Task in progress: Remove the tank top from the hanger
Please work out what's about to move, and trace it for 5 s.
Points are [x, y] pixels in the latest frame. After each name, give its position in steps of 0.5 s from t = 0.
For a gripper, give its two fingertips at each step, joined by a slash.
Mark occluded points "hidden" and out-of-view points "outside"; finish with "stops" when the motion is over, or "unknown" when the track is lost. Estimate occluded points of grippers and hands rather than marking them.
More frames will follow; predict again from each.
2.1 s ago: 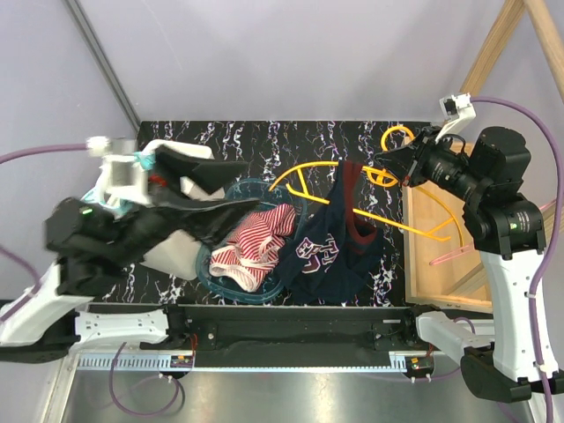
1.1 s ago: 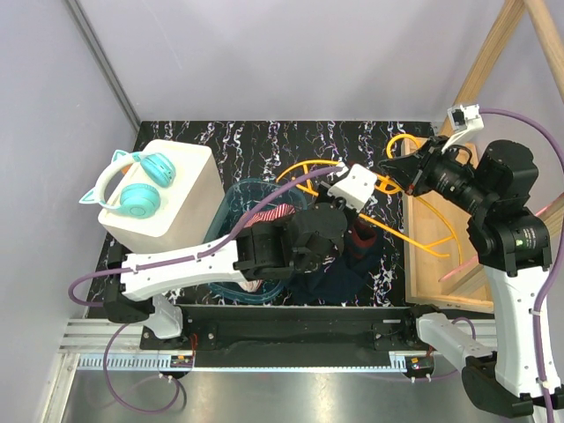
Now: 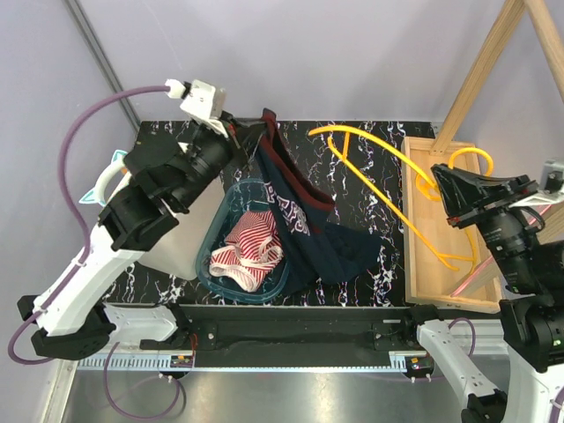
navy tank top with maroon trim: [312, 214] [255, 148] [234, 161] [234, 150] [246, 199] [256, 238] [256, 243] stops
yellow plastic hanger: [405, 189] [411, 186] [410, 188] [408, 189] [405, 193] [402, 201] [398, 206] [388, 219] [373, 239] [363, 247] [327, 223]
robot's left gripper: [265, 119]/[265, 119] [179, 2]/[179, 2] [202, 8]/[202, 8] outside [253, 106]/[253, 106] [255, 207]/[255, 207] [233, 232]/[252, 232] [241, 229]/[255, 254] [247, 162]/[249, 211] [310, 229]/[308, 258] [272, 239]/[274, 243]
robot's right gripper: [438, 161]/[438, 161] [447, 158]/[448, 158] [445, 159]/[445, 159] [442, 161]/[442, 161] [438, 163]/[438, 162] [433, 173]/[433, 172] [429, 175]/[430, 175] [422, 179]/[423, 179] [393, 208]/[394, 208] [372, 217]/[372, 216] [366, 226]/[376, 210]

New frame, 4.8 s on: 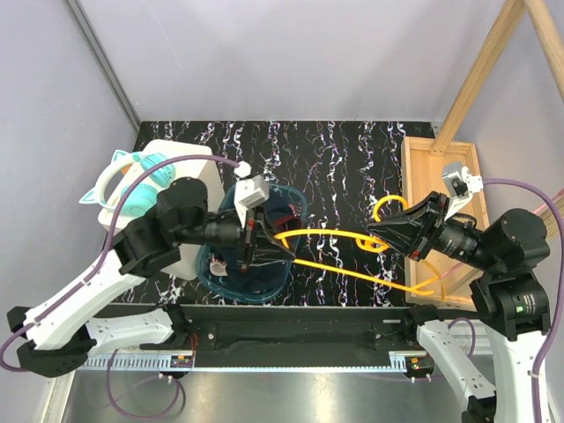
yellow plastic hanger: [361, 249] [296, 187] [368, 138] [512, 131] [535, 147] [539, 165] [538, 168] [538, 165] [538, 169] [533, 176] [532, 181]
robot's left gripper: [296, 250]/[296, 253] [241, 223]/[244, 225] [333, 152]/[335, 155] [443, 148]/[445, 151] [474, 178]/[476, 181] [469, 194]/[472, 198] [462, 196]/[466, 200] [464, 196]/[467, 200] [473, 199]/[476, 204] [425, 196]/[448, 229] [319, 213]/[339, 252]
robot's right gripper: [369, 222]/[371, 219] [387, 223]/[404, 199] outside outside outside outside outside outside outside outside [527, 290]/[555, 270]

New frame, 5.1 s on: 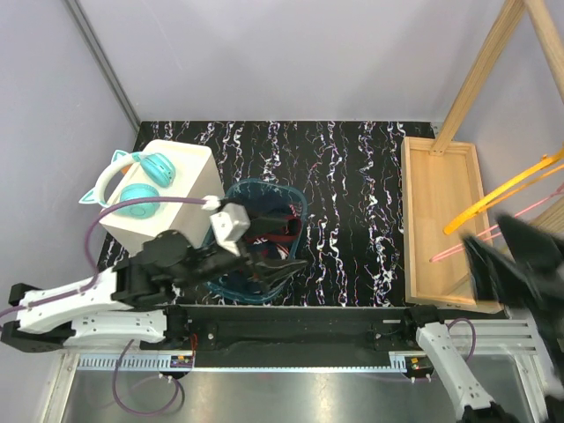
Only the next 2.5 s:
robot's left gripper: [288, 223]/[307, 260] [233, 245]/[241, 275] [258, 253]/[273, 280] [236, 257]/[249, 273] [247, 275]/[263, 289] [260, 287]/[274, 300]
robot's right gripper: [468, 225]/[498, 206] [418, 136]/[427, 136] [356, 168]/[364, 168] [293, 249]/[314, 243] [289, 308]/[306, 294] [315, 286]/[330, 286]

